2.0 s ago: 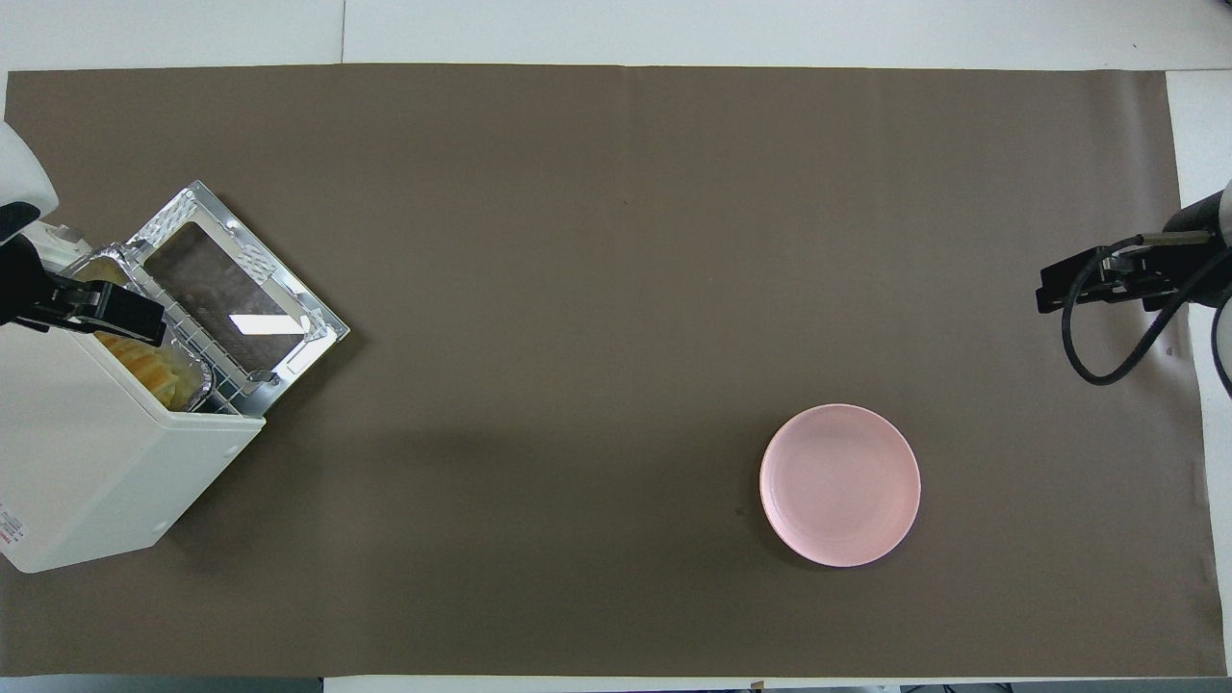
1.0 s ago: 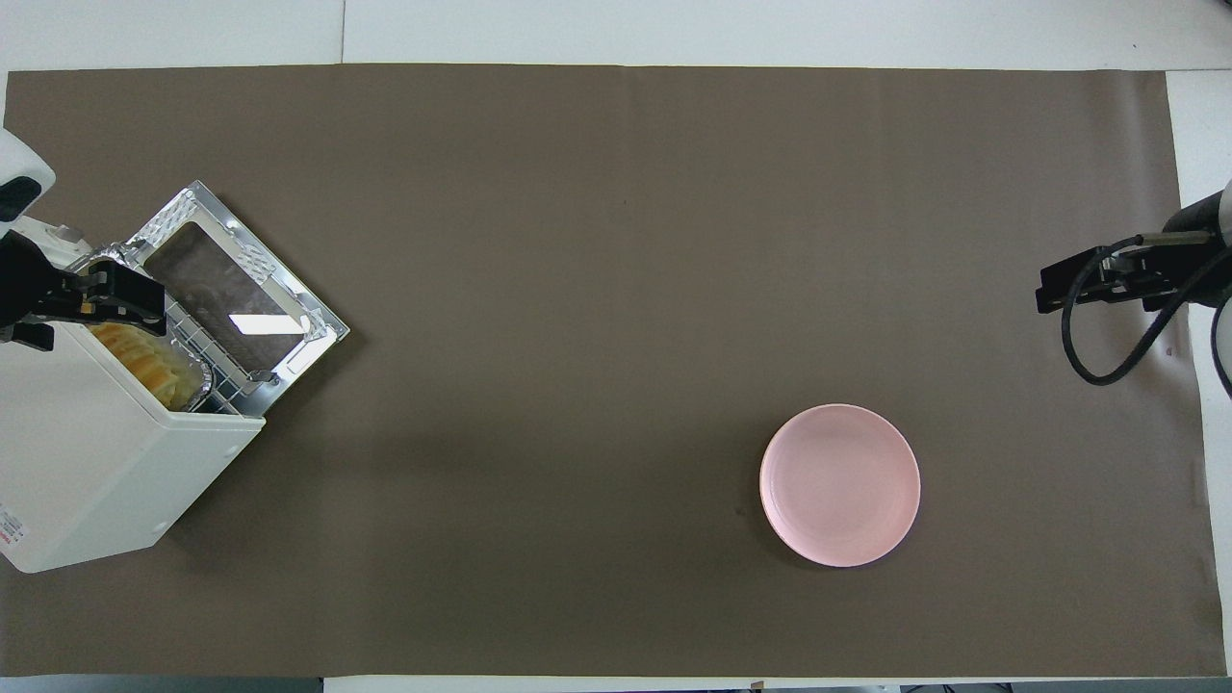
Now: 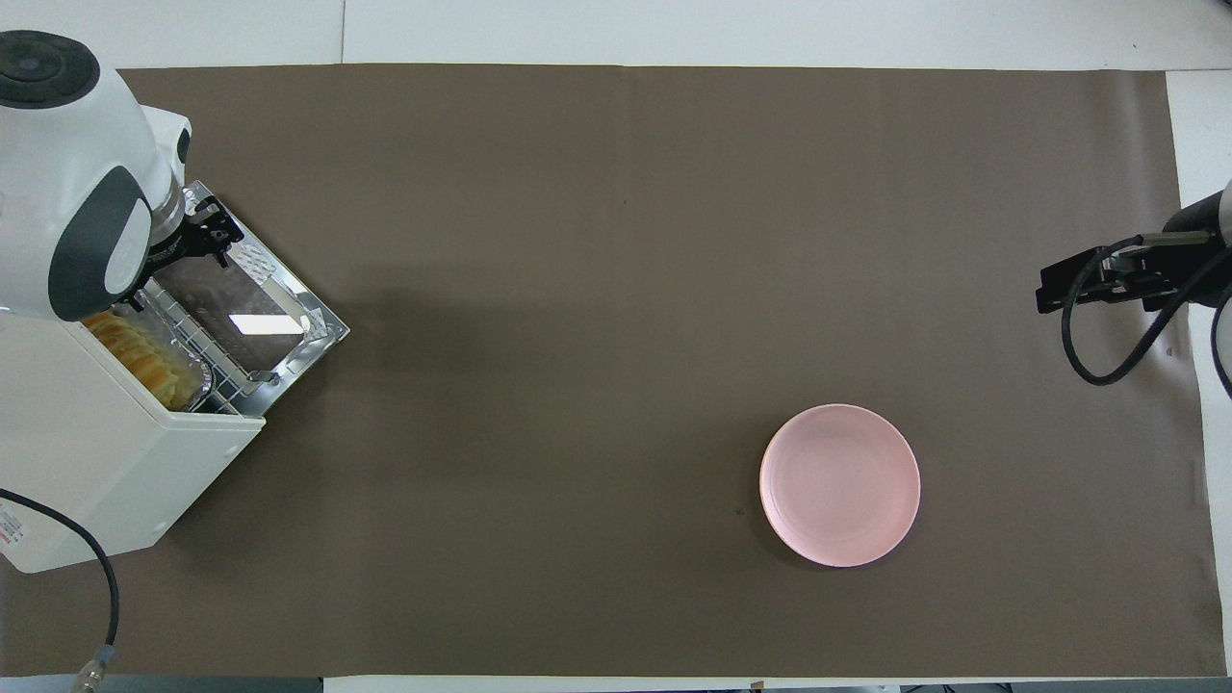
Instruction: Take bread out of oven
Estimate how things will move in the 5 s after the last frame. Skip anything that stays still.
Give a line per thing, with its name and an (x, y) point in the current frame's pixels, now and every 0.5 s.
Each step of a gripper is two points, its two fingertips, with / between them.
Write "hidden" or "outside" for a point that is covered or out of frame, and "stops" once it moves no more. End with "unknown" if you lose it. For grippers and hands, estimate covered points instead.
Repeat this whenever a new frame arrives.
aluminium foil tray: (133, 341) (133, 341) (140, 337) (142, 327) (245, 275) (429, 277) (534, 312) (556, 325) (553, 332) stops
golden ridged bread loaf: (141, 360) (141, 360) (145, 354) (144, 341) (242, 279) (424, 272) (530, 306) (551, 318) hidden hidden (543, 331)
robot's left gripper: (218, 259)/(142, 300) (212, 275)/(142, 316) (200, 300)/(166, 320) (181, 310)/(179, 310) (309, 239)/(307, 239) (495, 296)/(494, 296) (607, 331)/(606, 331) (607, 329)/(605, 329) (602, 335)/(593, 335) (544, 252)/(472, 270) (281, 231)/(180, 259)

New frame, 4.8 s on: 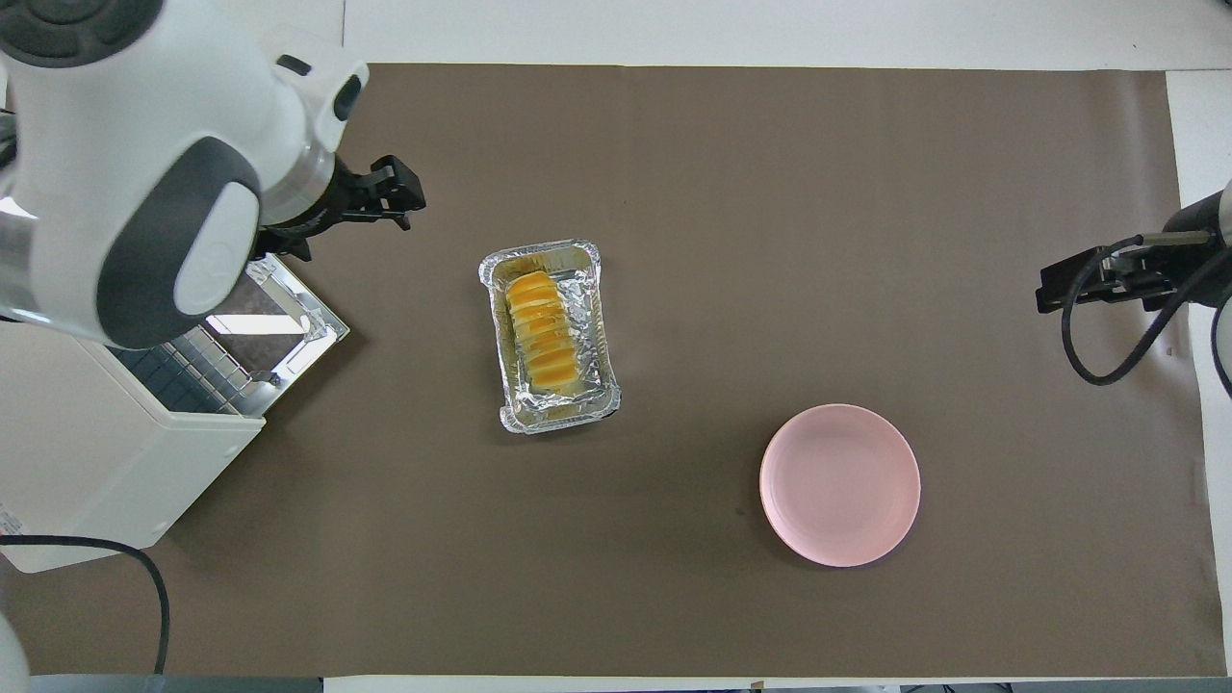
robot's left gripper: (402, 217)/(312, 246) (211, 279)/(99, 299) (120, 359)/(5, 367) (138, 368)/(30, 368) (160, 366)/(57, 365) (156, 366)/(52, 365) stops
robot's right gripper: (1147, 296)/(1048, 298) (1147, 296)/(1048, 298) (1147, 296)/(1048, 298) (1147, 296)/(1048, 298) (1147, 296)/(1048, 298) (1143, 281)/(1045, 288) (1035, 281)/(944, 295) (790, 290)/(707, 294) (690, 291)/(613, 292) (638, 307)/(565, 305) (634, 313)/(563, 311)

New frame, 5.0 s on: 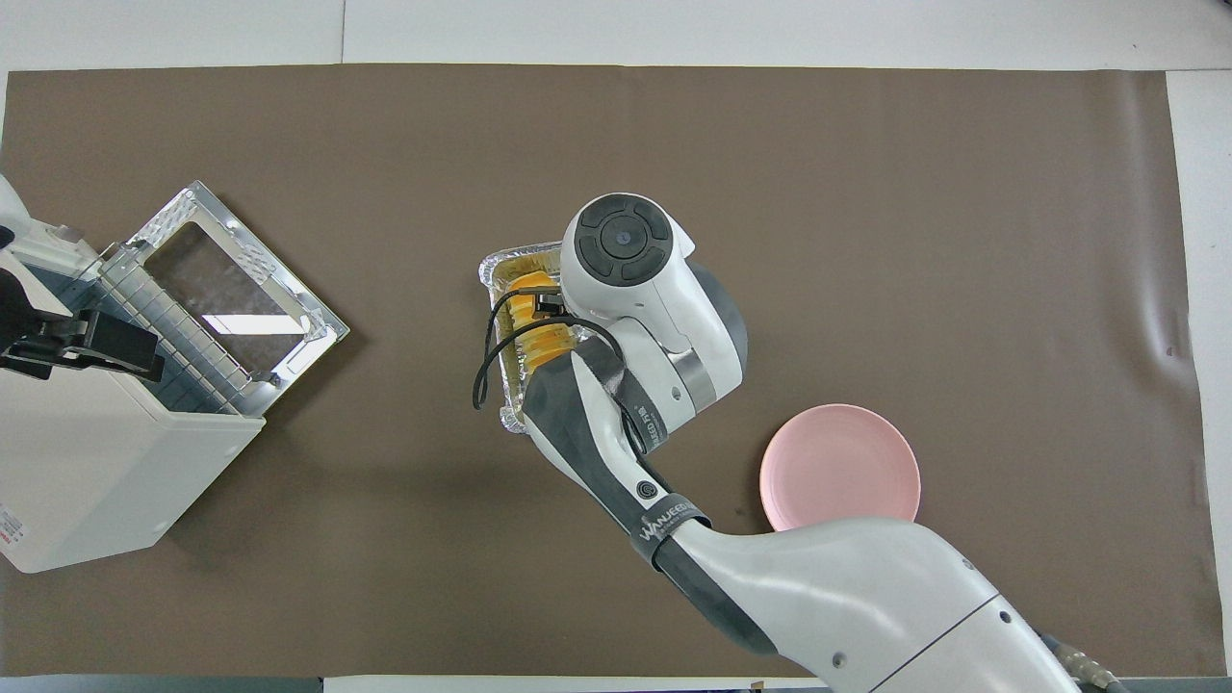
aluminium foil tray: (551, 337) (551, 337) (551, 337) (576, 310) (642, 256) (732, 247) (841, 288) stops
golden ridged bread loaf: (543, 331) (543, 331) (543, 331) (569, 305) (637, 254) (722, 246) (822, 284) stops
robot's right gripper: (634, 314)/(563, 312) (639, 324)/(573, 323) (625, 331)/(584, 330) (611, 320)/(610, 320) (727, 246)/(725, 246) (879, 255)/(878, 255) (884, 295)/(874, 295) (913, 267)/(849, 266) (872, 280)/(807, 280) (854, 291)/(807, 289) (833, 294)/(829, 294)

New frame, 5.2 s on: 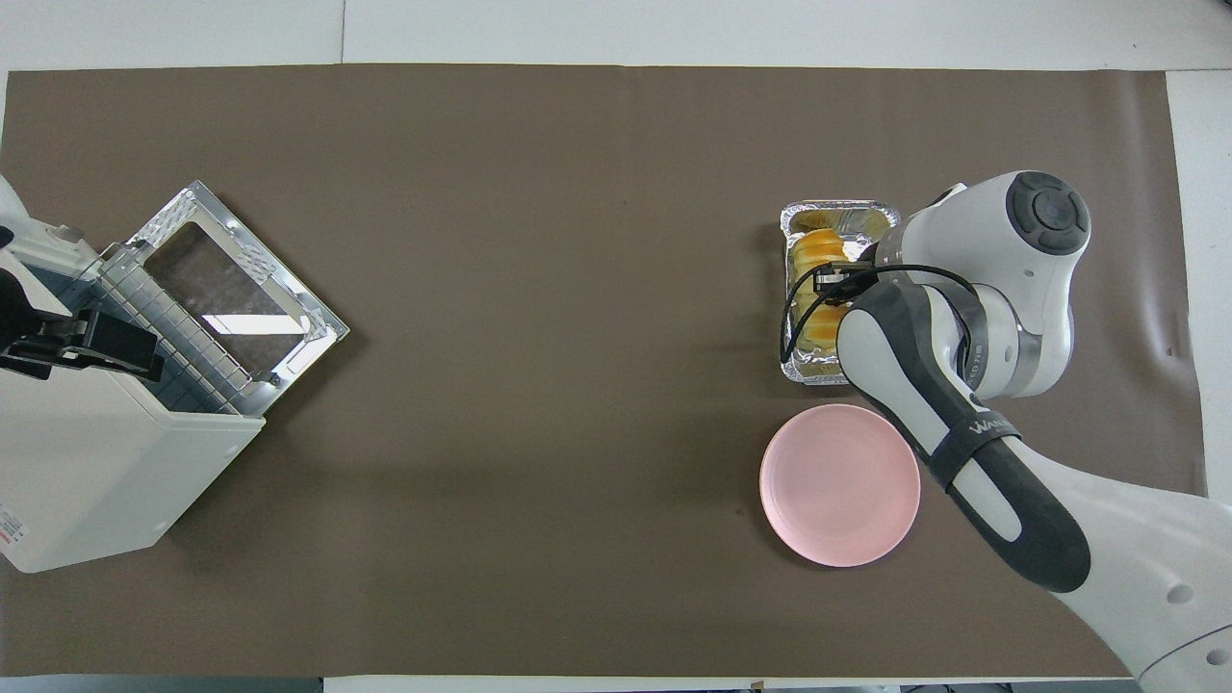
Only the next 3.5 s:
golden ridged bread loaf: (822, 287) (833, 290) (864, 301) (875, 399) (852, 476) (833, 487) stops
robot's right gripper: (834, 294)/(830, 294) (858, 292)/(856, 292) (907, 336)/(904, 336) (880, 456)/(876, 456) (857, 495)/(854, 495) (838, 493)/(835, 493) (852, 488)/(817, 488) (1009, 409)/(921, 402)

